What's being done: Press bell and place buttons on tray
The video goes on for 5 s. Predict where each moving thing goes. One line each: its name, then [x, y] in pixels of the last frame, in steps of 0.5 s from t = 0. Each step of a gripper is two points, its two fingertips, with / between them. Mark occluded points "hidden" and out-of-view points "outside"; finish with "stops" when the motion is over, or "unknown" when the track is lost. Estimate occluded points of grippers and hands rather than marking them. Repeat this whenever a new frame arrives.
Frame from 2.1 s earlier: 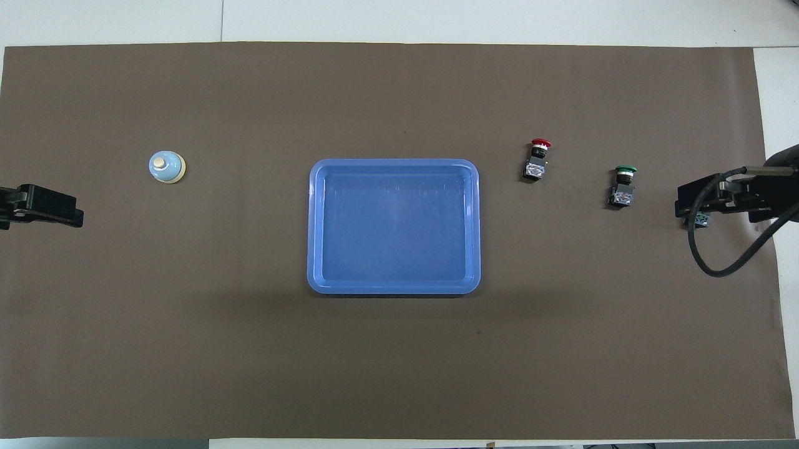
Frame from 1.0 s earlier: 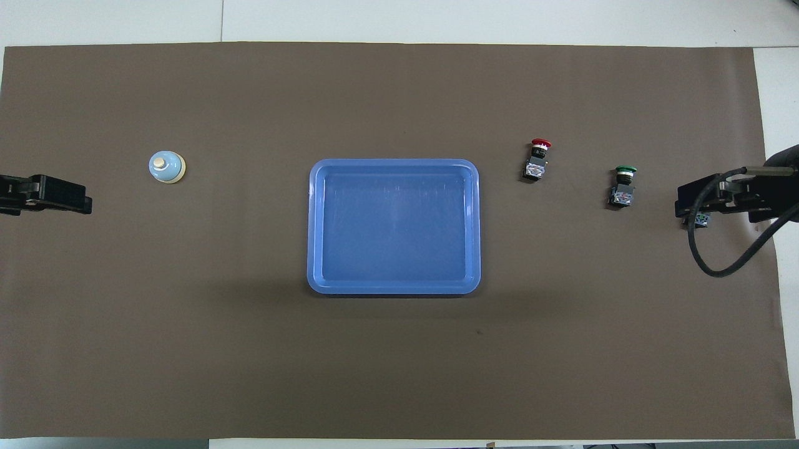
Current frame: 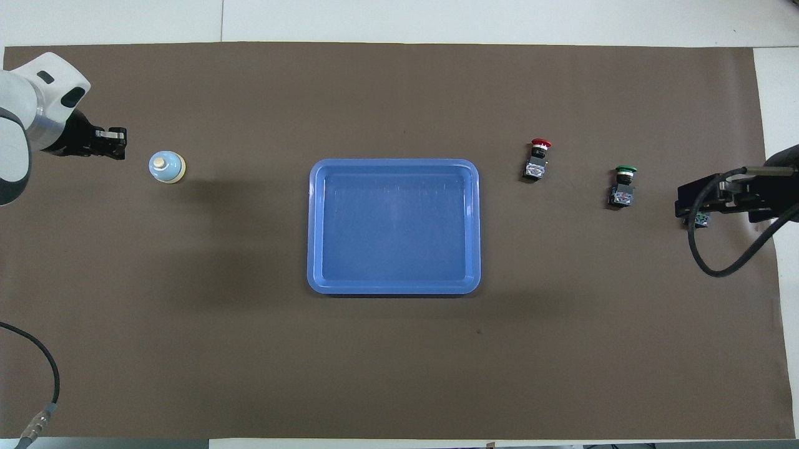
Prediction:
robot's left gripper: [126, 152]/[126, 152] [140, 153]/[139, 153] [151, 162]/[150, 162] [150, 163]/[150, 163] [96, 159]/[89, 160] [46, 201]/outside [42, 219]/outside [71, 209]/[0, 214] [82, 219]/[13, 223] [82, 222]/[13, 226] [89, 218]/[20, 221]
robot's right gripper: [750, 213]/[681, 209] [750, 213]/[681, 209] [750, 213]/[681, 209] [750, 213]/[681, 209] [750, 213]/[681, 209] [750, 214]/[681, 209] [750, 214]/[681, 209] [746, 218]/[678, 214] [737, 210]/[670, 206] [623, 190]/[568, 179] [579, 170]/[532, 160]

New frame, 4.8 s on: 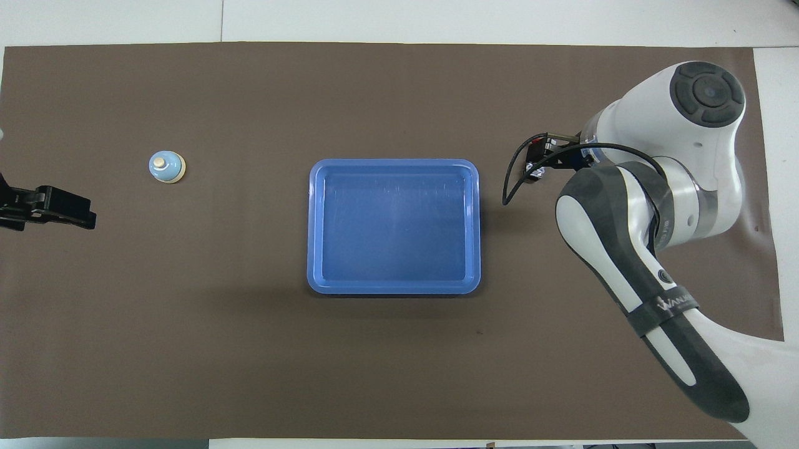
red push button: [537, 160] [537, 160] [537, 160] [537, 160] [534, 159] [525, 153] hidden hidden hidden hidden [437, 234]
robot's right gripper: [585, 175]/[537, 163] [567, 164]/[523, 153] [557, 162]/[515, 151] [558, 167]/[517, 157] [547, 167]/[524, 162] [543, 165]/[525, 161] [482, 187]/[461, 183] [451, 219]/[431, 217] [447, 233]/[428, 231] [447, 238]/[427, 236] [472, 226]/[427, 219]

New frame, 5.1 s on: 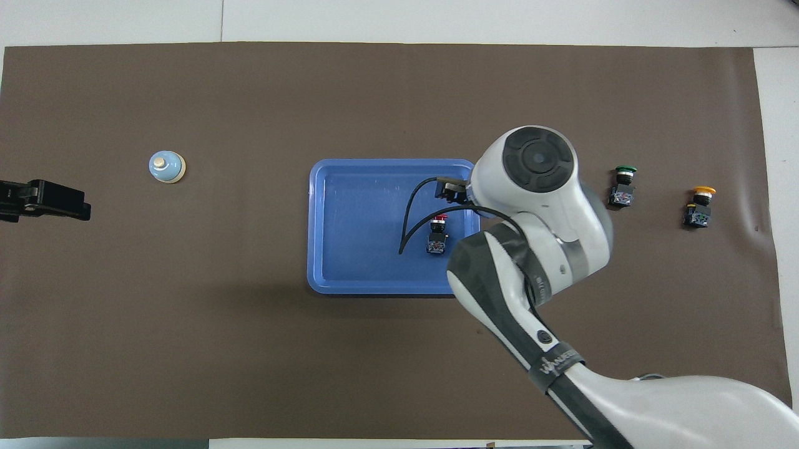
green push button: [622, 187] hidden [622, 187] [622, 187] [622, 187] [620, 182] [614, 166] hidden hidden hidden hidden
robot's right gripper: [497, 209]/[450, 199] [630, 173]/[580, 159] [681, 189]/[633, 178] [655, 187]/[612, 177] [645, 188]/[605, 180] [627, 192]/[608, 188] [613, 166]/[592, 163] [473, 182]/[451, 178] [395, 214]/[375, 212] [397, 227]/[378, 225] [408, 227]/[375, 217]

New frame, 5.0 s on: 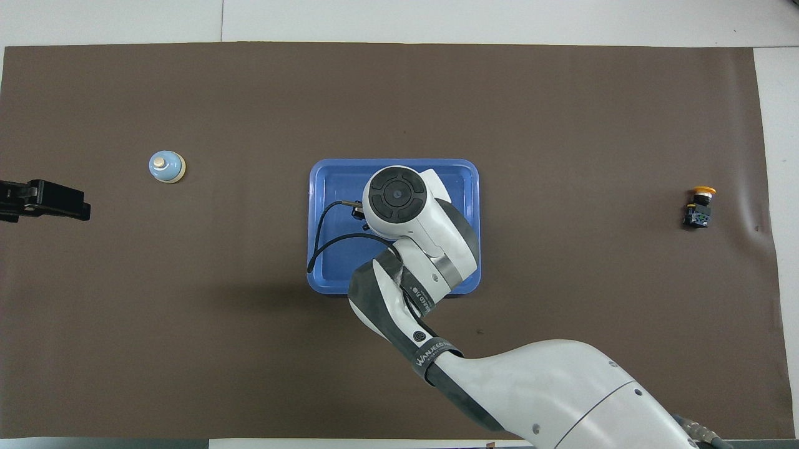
robot's right gripper: [408, 227]/[375, 217] [468, 185]/[423, 165] [617, 146]/[567, 128] [719, 165]/[671, 153] [730, 200]/[686, 186] [723, 214]/[681, 200] [705, 217]/[681, 210] [696, 209]/[677, 205] [626, 173]/[605, 170] [462, 198]/[440, 195] [376, 230]/[356, 228]

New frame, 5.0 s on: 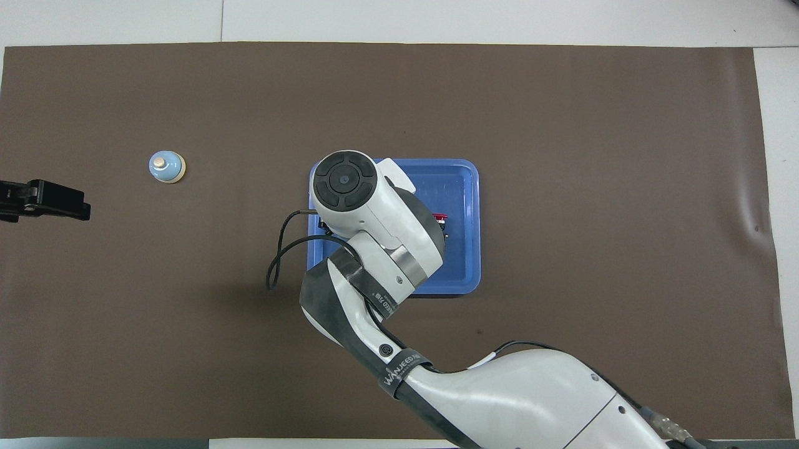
robot's left gripper: [82, 213]/[13, 216] [82, 213]/[13, 216] [82, 213]/[13, 216] [82, 213]/[13, 216] [82, 213]/[13, 216] [84, 210]/[15, 213] [76, 175]/[61, 176] [118, 152]/[117, 152] [141, 153]/[141, 153] [146, 157]/[146, 157] [153, 162]/[152, 162]
robot's right gripper: [376, 229]/[356, 227] [365, 244]/[346, 243] [373, 248]/[337, 245] [428, 202]/[382, 189] [598, 153]/[543, 139] [726, 167]/[662, 160] [779, 203]/[707, 197] [770, 211]/[700, 204] stops

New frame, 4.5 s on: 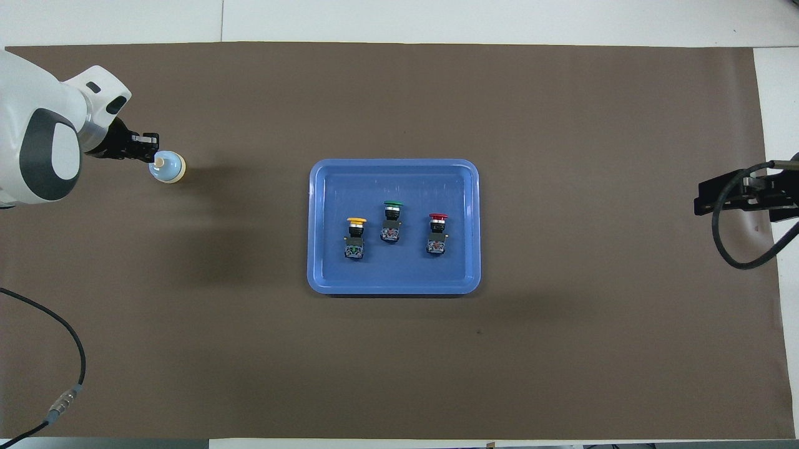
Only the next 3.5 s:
robot's left gripper: [146, 157]/[145, 157] [153, 162]/[152, 162] [133, 155]/[132, 155] [78, 164]/[39, 169] [61, 196]/outside [62, 198]/outside [69, 199]/[1, 208] [72, 204]/[5, 213]

